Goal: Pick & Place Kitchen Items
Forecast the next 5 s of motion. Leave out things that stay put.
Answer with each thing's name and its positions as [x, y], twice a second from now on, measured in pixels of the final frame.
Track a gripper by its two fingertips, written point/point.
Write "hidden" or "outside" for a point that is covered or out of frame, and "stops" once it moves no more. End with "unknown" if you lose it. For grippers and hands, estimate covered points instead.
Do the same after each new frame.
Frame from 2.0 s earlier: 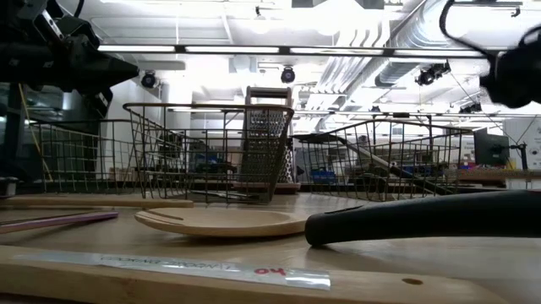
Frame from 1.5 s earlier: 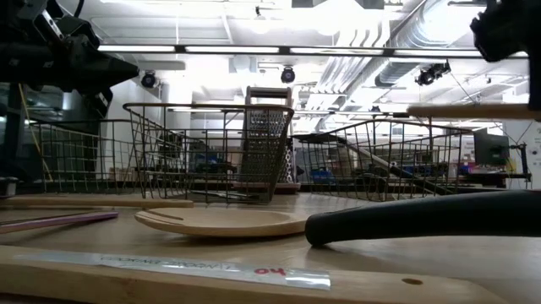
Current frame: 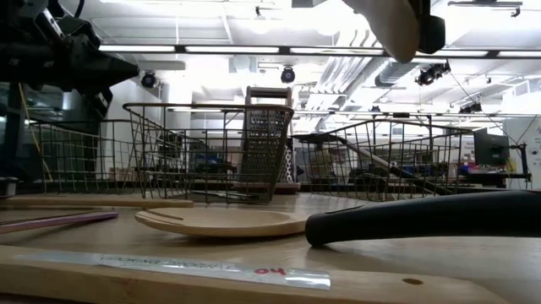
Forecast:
wooden spatula: [380, 12] [350, 8] [320, 8] [326, 9] [327, 12] [319, 18] [319, 16] [318, 17] [303, 25] [251, 42] [184, 58]
robot's left gripper: [137, 61]/[136, 60] [154, 5]/outside outside outside outside outside outside outside outside outside [193, 14]/[198, 11]
robot's right gripper: outside/[355, 9] outside/[338, 4] outside outside outside outside outside outside outside/[314, 13] outside/[344, 22] [345, 9]/[346, 37]

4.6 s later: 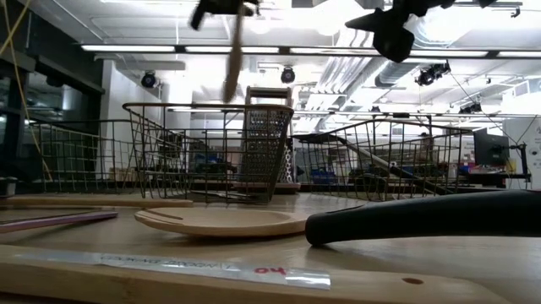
wooden spatula: [236, 45] [171, 61] [135, 91] [136, 114] [130, 135] [131, 143] [130, 150] [127, 158] [122, 163] stops
robot's left gripper: outside [183, 23]/[189, 21] [151, 59]/[158, 59] [153, 94]/[160, 94] [142, 115]/[149, 114] [134, 122]/[142, 121] [130, 128]/[138, 128] [130, 139]/[137, 140] [128, 145]/[137, 146] [125, 145]/[139, 146] [127, 122]/[145, 124]
robot's right gripper: outside/[347, 23] [343, 12]/[345, 39] [339, 24]/[345, 47] [338, 26]/[345, 49] [345, 45]/[355, 65] [348, 49]/[357, 69] stops

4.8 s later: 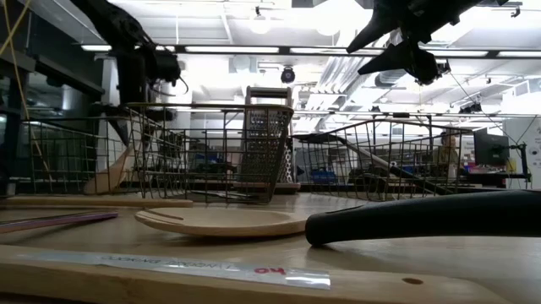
robot's left gripper: [126, 135]/[145, 136] [133, 100]/[150, 99] [154, 63]/[167, 55] [147, 40]/[152, 20] [93, 52]/[113, 35] [69, 86]/[98, 84] [58, 82]/[87, 81] [45, 85]/[76, 84] stops
robot's right gripper: [349, 52]/[359, 71] [350, 52]/[359, 72] [350, 51]/[359, 71] [351, 49]/[359, 70] [351, 49]/[359, 70] [351, 49]/[360, 70] [411, 30]/[415, 51] [432, 23]/[429, 51] [436, 37]/[430, 67] [438, 39]/[433, 66] [442, 57]/[437, 81]

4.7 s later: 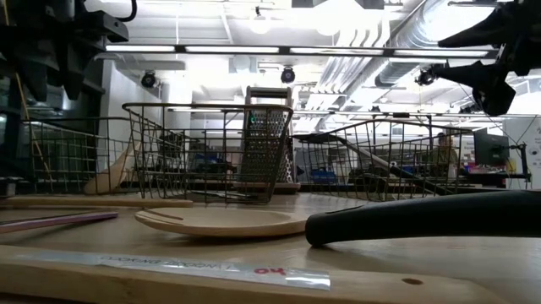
robot's left gripper: [44, 83]/[75, 82] [43, 83]/[75, 82] [43, 83]/[75, 82] [47, 84]/[78, 82] [47, 84]/[78, 82] [46, 84]/[79, 82] [55, 84]/[88, 81] [54, 86]/[88, 83] [46, 107]/[83, 110] [22, 153]/[64, 153] [21, 159]/[63, 158]
robot's right gripper: [440, 46]/[435, 71] [444, 72]/[439, 93] [449, 79]/[440, 94] [445, 71]/[437, 88] [447, 40]/[434, 61] [454, 45]/[436, 65] [452, 43]/[433, 64] [451, 54]/[434, 72] stops

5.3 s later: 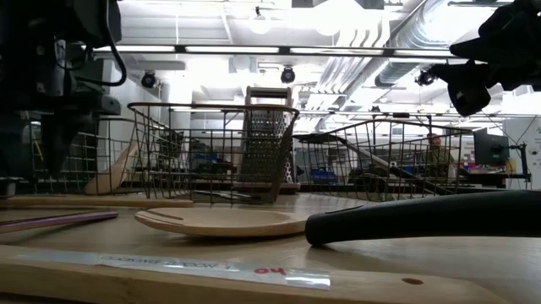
iridescent table knife: hidden hidden hidden hidden hidden hidden [25, 188] [27, 176] [30, 171] [39, 149] [75, 64]
robot's left gripper: [15, 157]/[55, 157] [8, 165]/[49, 167] outside/[41, 189] [7, 190]/[32, 190] [14, 190]/[26, 190] [17, 186]/[24, 186] [17, 178]/[24, 179] [26, 162]/[33, 161] [12, 154]/[18, 152] [3, 117]/[8, 113] [32, 18]/[33, 10]

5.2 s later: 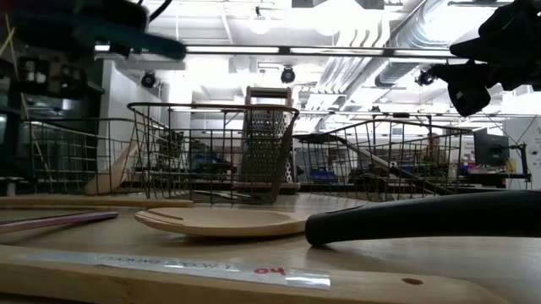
iridescent table knife: [89, 30] hidden hidden [216, 15] [227, 39] [230, 60] [229, 80] [226, 116] [227, 136] [227, 143] [228, 145]
bronze wire basket: [213, 154] [213, 154] [213, 154] [213, 154] [213, 154] [213, 154] [213, 154] [213, 154] [224, 153] [240, 153] [247, 153]
robot's left gripper: outside outside outside outside [238, 9]/[238, 6] [235, 42]/[235, 40] [239, 65]/[237, 65] [233, 104]/[231, 105] [231, 127]/[228, 129] [232, 133]/[229, 135] [230, 146]/[227, 147]

